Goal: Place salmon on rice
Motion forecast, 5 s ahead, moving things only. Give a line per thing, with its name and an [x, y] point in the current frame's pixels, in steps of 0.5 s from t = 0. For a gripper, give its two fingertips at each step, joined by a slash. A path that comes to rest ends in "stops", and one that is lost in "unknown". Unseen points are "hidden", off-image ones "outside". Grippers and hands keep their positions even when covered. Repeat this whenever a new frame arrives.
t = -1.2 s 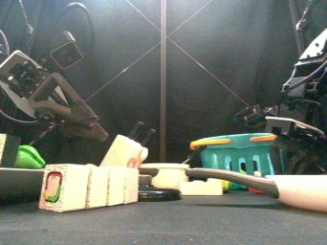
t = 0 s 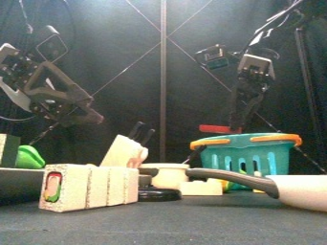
red toy salmon slice: [220, 129] [200, 147] [195, 156] [199, 173] [199, 177] stops
left gripper: [92, 99]/[103, 120] [90, 100]/[102, 121] [90, 102]/[102, 122] [90, 104]/[101, 124] stops
right gripper: [236, 132]/[234, 130] [215, 150]/[214, 148] [211, 159]/[210, 156] [214, 176]/[212, 173] [214, 180]/[212, 177] [215, 180]/[212, 178] [213, 181]/[211, 178] [208, 178]/[206, 176] [201, 173]/[199, 172] [196, 173]/[195, 171] [195, 176]/[194, 174]

